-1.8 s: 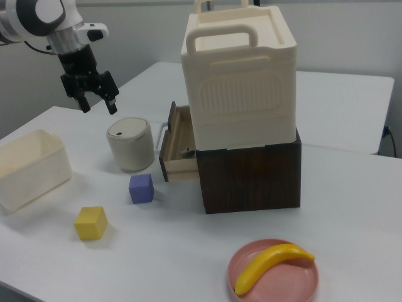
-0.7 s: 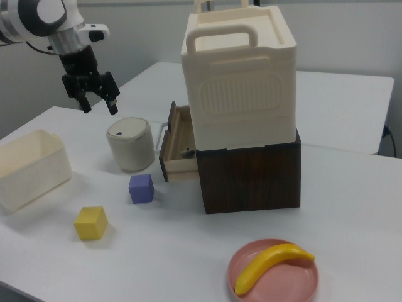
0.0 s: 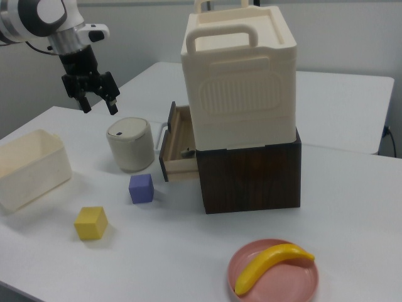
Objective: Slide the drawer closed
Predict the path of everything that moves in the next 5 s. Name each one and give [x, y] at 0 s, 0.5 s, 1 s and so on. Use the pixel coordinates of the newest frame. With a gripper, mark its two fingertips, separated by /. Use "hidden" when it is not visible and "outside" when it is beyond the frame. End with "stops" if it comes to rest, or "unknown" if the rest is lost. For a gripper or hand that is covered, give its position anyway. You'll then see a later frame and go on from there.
wooden drawer with white handle: [202, 141] [202, 141] [202, 141] [202, 141] [202, 141] [202, 141] [202, 141] [202, 141] [206, 141] [213, 140] [218, 140]
gripper: [114, 113]/[90, 112] [114, 113]/[90, 112] [114, 114]/[89, 112] [114, 114]/[91, 112] [110, 118]/[102, 117] [111, 117]/[111, 117] [123, 142]/[123, 141] [126, 144]/[126, 144] [156, 151]/[156, 151] [161, 150]/[161, 150] [164, 150]/[164, 149]

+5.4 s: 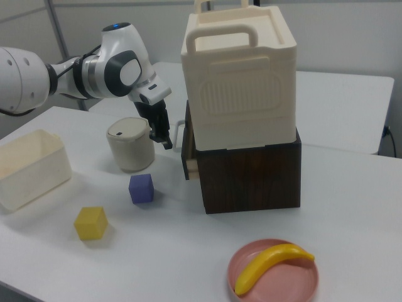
wooden drawer with white handle: [222, 140] [227, 139] [231, 139] [233, 139] [235, 139] stops
gripper: [170, 148]/[170, 148] [174, 149]/[174, 148] [178, 149]/[178, 149] [181, 150]/[181, 150] [185, 151]/[185, 151] [175, 151]/[175, 151] [142, 144]/[142, 143] [128, 146]/[127, 146] [107, 132]/[96, 132] [104, 126]/[84, 127] [104, 113]/[74, 117]

